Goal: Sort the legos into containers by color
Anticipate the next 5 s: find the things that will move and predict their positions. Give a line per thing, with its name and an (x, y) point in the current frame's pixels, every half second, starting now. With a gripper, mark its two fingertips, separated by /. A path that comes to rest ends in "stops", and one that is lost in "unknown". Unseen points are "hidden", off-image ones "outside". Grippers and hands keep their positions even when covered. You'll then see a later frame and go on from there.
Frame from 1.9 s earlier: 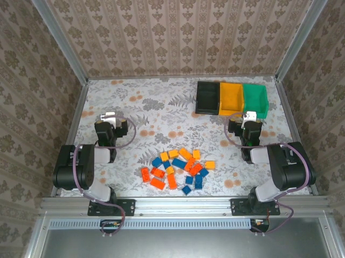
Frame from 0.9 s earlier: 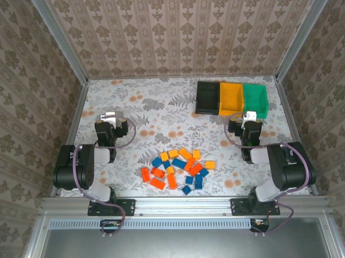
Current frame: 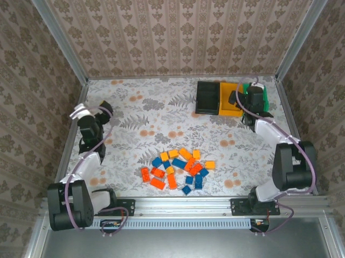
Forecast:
black bin: (208, 98) (208, 98) (208, 98) (189, 103) (170, 113) (152, 124) stops
yellow bin: (231, 99) (231, 99) (231, 99) (213, 104) (194, 113) (177, 123) stops
green bin: (256, 101) (256, 101) (256, 101) (237, 106) (218, 114) (202, 122) stops
robot's left gripper: (87, 113)/(103, 102) (96, 116)/(103, 103) (114, 117)/(123, 106) (122, 123)/(131, 113) (119, 125)/(130, 115) (119, 129)/(130, 119) (122, 132)/(135, 123) (128, 141)/(145, 136) (125, 146)/(142, 141) stops
robot's right gripper: (235, 94)/(253, 101) (233, 93)/(250, 100) (238, 101)/(246, 104) (230, 105)/(233, 106) (194, 118)/(198, 117) (187, 126)/(191, 126) (184, 127)/(197, 127) (191, 140)/(205, 138) (193, 180)/(207, 174) (196, 185)/(207, 181) (201, 180)/(206, 177)

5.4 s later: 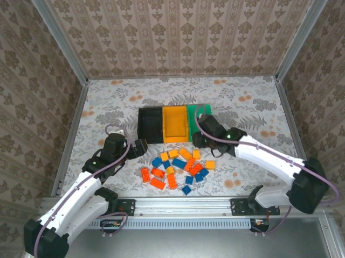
long orange brick: (146, 174) (146, 174) (146, 174) (144, 175) (142, 175) (164, 131) (178, 122) (178, 126) stops
robot's left gripper: (126, 149)/(143, 143) (125, 153)/(142, 147) (133, 166)/(147, 163) (138, 174)/(149, 172) (139, 173)/(145, 172) (163, 129)/(168, 129) (177, 118)/(184, 119) (173, 113)/(191, 114) (154, 134)/(173, 136) (135, 146)/(155, 145) (126, 158)/(145, 155)
robot's right gripper: (196, 139)/(202, 138) (192, 122)/(204, 121) (194, 125)/(207, 125) (198, 126)/(211, 126) (199, 128)/(213, 128) (204, 135)/(217, 136) (210, 143)/(224, 144) (209, 155)/(222, 156) (207, 165)/(219, 164) (206, 156)/(213, 155) (161, 130)/(168, 128)

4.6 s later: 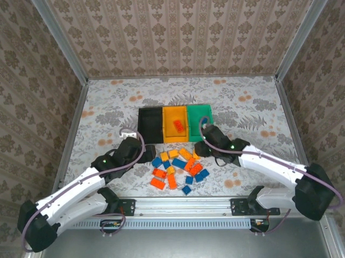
robot's left gripper: (132, 150)/(151, 148) (126, 159)/(144, 156) (127, 160)/(145, 157) (134, 158)/(152, 157) (146, 160)/(162, 163) (147, 160)/(160, 163) (150, 158)/(158, 160) (151, 158)/(157, 160) (165, 134)/(171, 135) (197, 117)/(203, 118) (197, 113)/(211, 117)
robot's right gripper: (198, 148)/(205, 147) (154, 126)/(162, 124) (145, 119)/(156, 116) (157, 120)/(170, 118) (174, 127)/(187, 126) (176, 124)/(189, 123) (179, 125)/(193, 124) (186, 123)/(200, 122) (201, 128)/(215, 128) (211, 140)/(225, 140) (210, 143)/(224, 143)

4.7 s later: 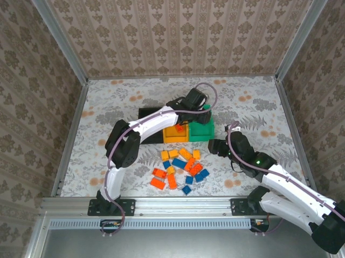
small yellow brick: (196, 154) (196, 154) (196, 154) (198, 155) hidden (160, 128) (147, 133) (148, 134) stops
robot's left gripper: (200, 115)/(207, 117) (189, 111)/(207, 116) (151, 135)/(169, 137) (135, 145)/(154, 145) (133, 148)/(152, 146) (127, 154)/(145, 152) (127, 156)/(145, 153) (143, 164)/(160, 167) (152, 153)/(168, 156) (153, 150)/(165, 152) (150, 151)/(164, 154)
robot's right gripper: (212, 141)/(226, 141) (204, 147)/(218, 146) (191, 148)/(202, 148) (194, 150)/(201, 150) (199, 145)/(205, 145) (158, 122)/(163, 122) (147, 117)/(158, 116) (167, 125)/(178, 124) (178, 128)/(190, 127) (181, 126)/(193, 126) (182, 127)/(194, 127)

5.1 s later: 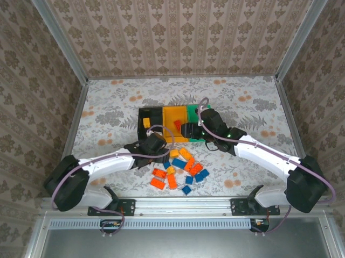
long yellow brick: (185, 154) (185, 154) (185, 154) (185, 154) (185, 154) (185, 154) hidden (198, 142) hidden (150, 123) (152, 130)
robot's left gripper: (151, 151)/(165, 153) (154, 151)/(165, 154) (158, 148)/(164, 149) (148, 128)/(154, 127) (146, 120)/(164, 118) (142, 132)/(161, 131) (132, 142)/(151, 140) (131, 146)/(149, 143) (128, 152)/(146, 149) (129, 156)/(147, 153) (143, 155)/(161, 156)
robot's right gripper: (183, 127)/(195, 127) (186, 127)/(199, 126) (188, 128)/(201, 127) (193, 136)/(205, 135) (193, 144)/(205, 143) (178, 151)/(189, 146) (183, 156)/(191, 152) (195, 152)/(200, 150) (169, 131)/(174, 129) (146, 123)/(155, 119) (163, 124)/(175, 121)

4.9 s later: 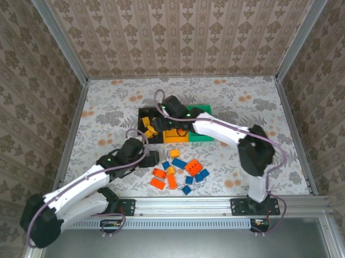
small yellow brick: (175, 153) hidden hidden hidden hidden hidden hidden (147, 119) stops
robot's left gripper: (137, 157)/(156, 156) (164, 150)/(180, 153) (173, 150)/(182, 153) (168, 144)/(176, 146) (144, 122)/(152, 122) (142, 113)/(161, 111) (143, 131)/(162, 131) (139, 134)/(158, 133) (139, 134)/(158, 133) (136, 142)/(154, 140) (138, 152)/(157, 152)
robot's right gripper: (156, 124)/(168, 121) (189, 132)/(202, 129) (200, 131)/(213, 130) (203, 130)/(216, 129) (204, 133)/(217, 132) (197, 149)/(210, 147) (187, 170)/(202, 162) (189, 172)/(203, 163) (198, 165)/(208, 161) (186, 135)/(196, 132) (165, 120)/(176, 117)

